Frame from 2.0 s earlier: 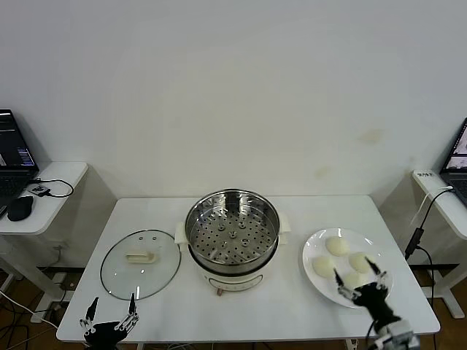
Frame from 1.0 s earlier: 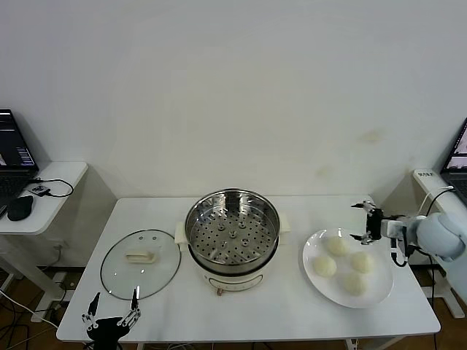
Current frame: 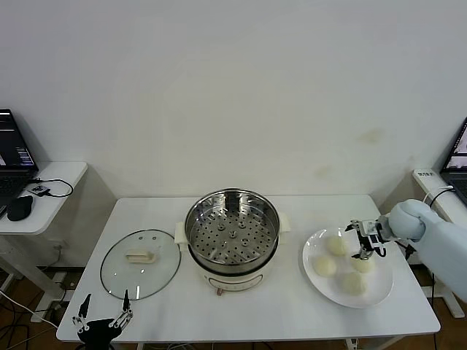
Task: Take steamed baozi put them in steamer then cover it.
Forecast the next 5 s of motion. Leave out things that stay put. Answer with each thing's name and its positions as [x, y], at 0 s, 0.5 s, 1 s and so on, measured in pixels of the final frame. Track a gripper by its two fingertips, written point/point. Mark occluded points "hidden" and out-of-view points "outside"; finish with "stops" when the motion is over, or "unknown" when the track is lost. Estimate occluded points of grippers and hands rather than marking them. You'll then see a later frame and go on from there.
white baozi: [337, 246] [337, 246] [337, 246] [339, 243] [332, 224] [288, 194] [248, 196] [230, 207] stops
robot's left gripper: [89, 296]/[126, 291] [87, 296]/[124, 292] [87, 297]/[123, 292] [85, 296]/[122, 292] [88, 294]/[125, 289] [85, 292]/[121, 286] [81, 291]/[117, 286] [80, 290]/[117, 284] [81, 290]/[117, 284] [81, 290]/[117, 284] [77, 285]/[114, 280]
robot's right gripper: [343, 234]/[348, 258] [338, 236]/[342, 257] [337, 239]/[341, 256] [340, 237]/[343, 252] [330, 202]/[333, 218] [277, 175]/[282, 192] [232, 196]/[243, 210] [222, 204]/[236, 213] [221, 204]/[241, 213] [236, 185]/[257, 203] [299, 195]/[314, 221]

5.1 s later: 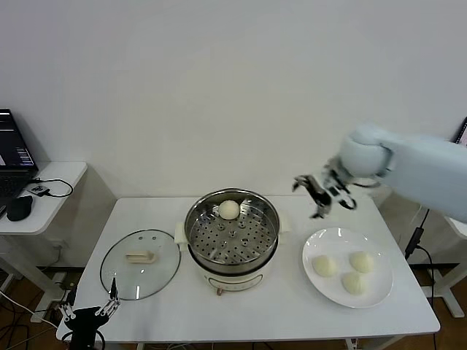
white baozi: [324, 266] [324, 266] [324, 266] [324, 266] [324, 266] [326, 259] [318, 214] [270, 191] [225, 210] [211, 228] [209, 229]
robot's left gripper: [77, 284]/[114, 279] [78, 286]/[114, 280] [72, 286]/[109, 280] [70, 286]/[107, 280] [70, 287]/[107, 281] [72, 286]/[109, 280] [74, 283]/[111, 278] [71, 283]/[108, 278] [67, 283]/[105, 277] stops
robot's right gripper: [311, 202]/[325, 229] [333, 234]/[344, 262] [335, 249]/[345, 276] [326, 255]/[335, 280] [324, 257]/[331, 276] [327, 246]/[333, 264] [311, 194]/[315, 213] [254, 181]/[259, 201] [221, 207]/[226, 226] [212, 219]/[216, 238] [212, 209]/[218, 235]

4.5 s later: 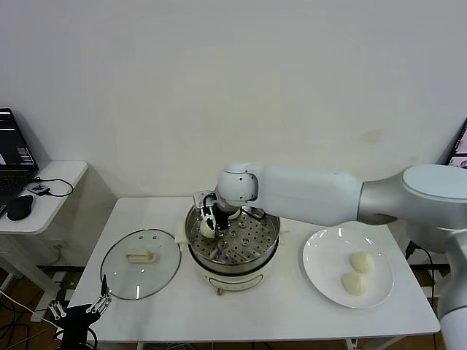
white baozi: [355, 283] [355, 283] [355, 283] [355, 283] [355, 283] [355, 283] [358, 283] [357, 278] [356, 273] [324, 234] [284, 201]
robot's left gripper: [66, 282]/[104, 276] [66, 282]/[104, 276] [70, 280]/[107, 274] [78, 281]/[115, 276] [75, 284]/[112, 279] [71, 286]/[109, 281] [70, 286]/[108, 280] [71, 286]/[108, 280] [71, 284]/[109, 279] [72, 281]/[110, 276] [67, 283]/[105, 277]
robot's right gripper: [212, 219]/[216, 238] [212, 209]/[218, 235] [262, 194]/[272, 221] [326, 219]/[339, 247] [355, 251]/[367, 281] [357, 266]/[367, 294] [355, 272]/[363, 297] [355, 275]/[362, 295] [353, 266]/[358, 284] [335, 214]/[338, 232] [272, 190]/[278, 208]

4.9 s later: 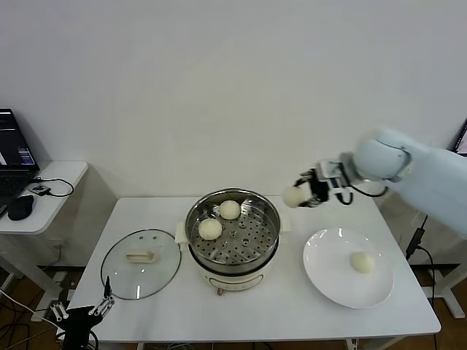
white baozi: [293, 197] [244, 217] [232, 237] [230, 243] stops
robot's left gripper: [69, 283]/[107, 277] [62, 283]/[100, 276] [60, 284]/[98, 277] [59, 286]/[98, 279] [56, 284]/[94, 277] [60, 277]/[98, 272] [62, 278]/[100, 273] [57, 282]/[96, 277] stops
robot's right gripper: [285, 188]/[289, 206] [239, 214]/[249, 230] [224, 235]/[239, 247] [221, 239]/[240, 250] [230, 214]/[253, 232] [300, 203]/[314, 229] [349, 226]/[357, 254] [368, 244]/[375, 271] [369, 249]/[375, 275] [364, 251]/[368, 273] [363, 251]/[366, 268]

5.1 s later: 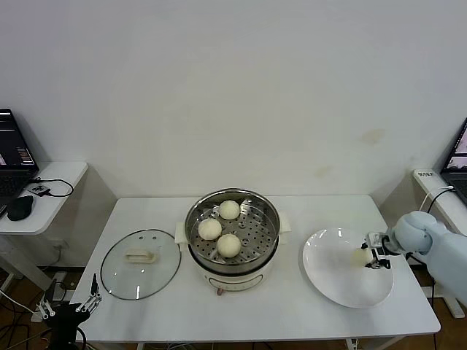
white baozi: [363, 257] [350, 221] [294, 205] [262, 208] [253, 221] [250, 223] stops
robot's left gripper: [55, 281]/[94, 275] [58, 278]/[97, 273] [57, 277]/[96, 272] [55, 277]/[93, 271] [53, 277]/[92, 271] [51, 279]/[90, 272] [53, 277]/[92, 270] [64, 276]/[101, 271] [70, 259]/[103, 267] [107, 253]/[119, 270] [123, 245]/[129, 262]
robot's right gripper: [363, 249]/[366, 265] [346, 211]/[349, 228] [291, 186]/[293, 205] [262, 203]/[264, 221] [256, 215]/[257, 233] [252, 206]/[253, 231] [266, 188]/[262, 216] [288, 160]/[268, 184] [365, 205]/[334, 214] [413, 232]/[377, 234] [431, 248]/[392, 247]

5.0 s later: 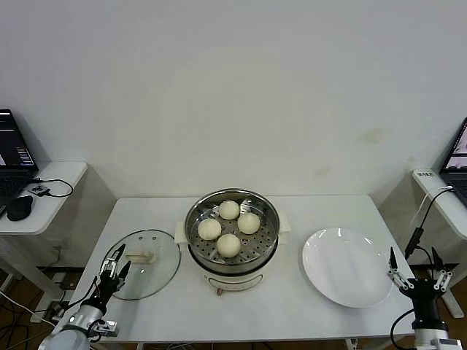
glass lid with cream handle: [141, 264] [141, 264] [141, 263] [141, 263] [138, 263] [128, 257] [108, 243] [133, 227] [175, 221] [212, 218] [227, 223]
robot's left gripper: [123, 245]/[129, 262] [129, 238]/[134, 255] [130, 232]/[135, 248] [132, 230]/[137, 243] [134, 238]/[135, 241] [123, 233]/[124, 235] [94, 219]/[96, 220] [121, 196]/[122, 198] [167, 190]/[168, 192] [205, 187]/[205, 189] [224, 192]/[224, 194]
robot's right gripper: [431, 248]/[392, 247] [434, 255]/[395, 253] [433, 259]/[394, 258] [429, 262]/[391, 260] [427, 262]/[389, 261] [421, 260]/[384, 260] [411, 258]/[375, 259] [401, 259]/[366, 260] [388, 261]/[354, 263] [382, 264]/[348, 266] [380, 265]/[347, 267]

